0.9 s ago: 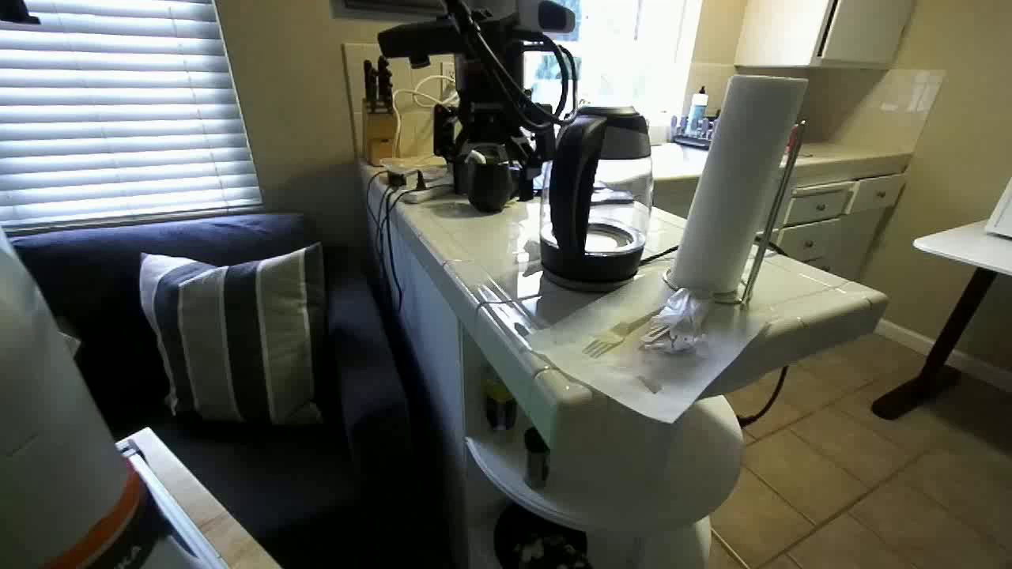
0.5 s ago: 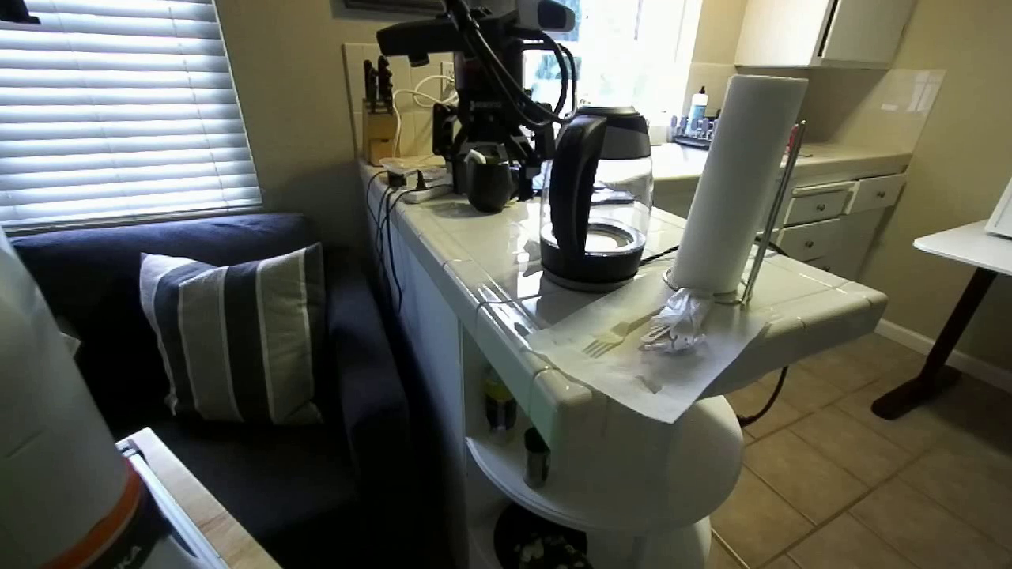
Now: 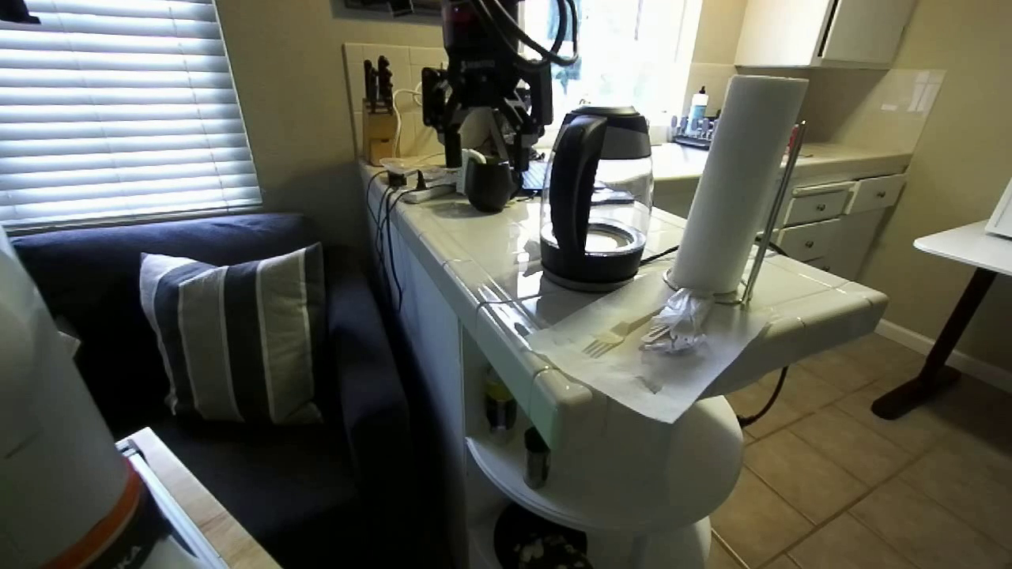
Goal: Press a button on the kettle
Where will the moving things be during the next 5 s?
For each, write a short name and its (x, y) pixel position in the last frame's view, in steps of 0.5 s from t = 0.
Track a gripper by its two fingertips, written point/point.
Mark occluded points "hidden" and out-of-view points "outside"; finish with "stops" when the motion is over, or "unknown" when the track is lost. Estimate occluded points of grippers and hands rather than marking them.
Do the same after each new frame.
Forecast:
gripper: (520, 172)/(457, 170) (544, 147)/(512, 147) (559, 129)/(559, 129) (566, 135)/(566, 135) (565, 124)/(564, 124) (561, 123)/(561, 123) (573, 131)/(572, 131) (576, 136)/(575, 136) (561, 143)/(560, 143) stops

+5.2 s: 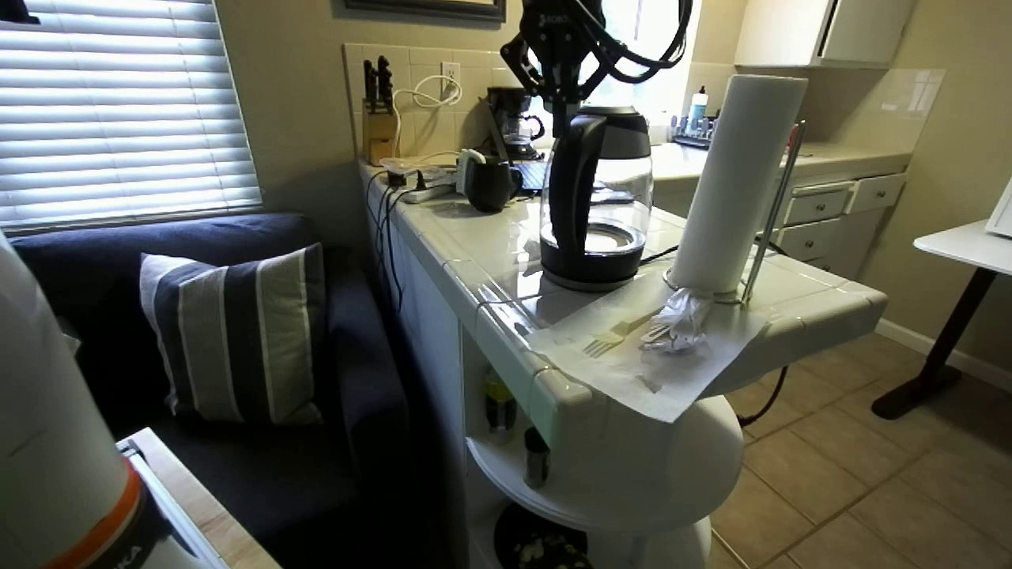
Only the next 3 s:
gripper: (562, 137)/(562, 137) (563, 142)/(562, 142) (564, 142)/(564, 142) (563, 143)/(562, 143) (556, 136)/(555, 136) (533, 104)/(520, 102) (499, 83)/(467, 73)

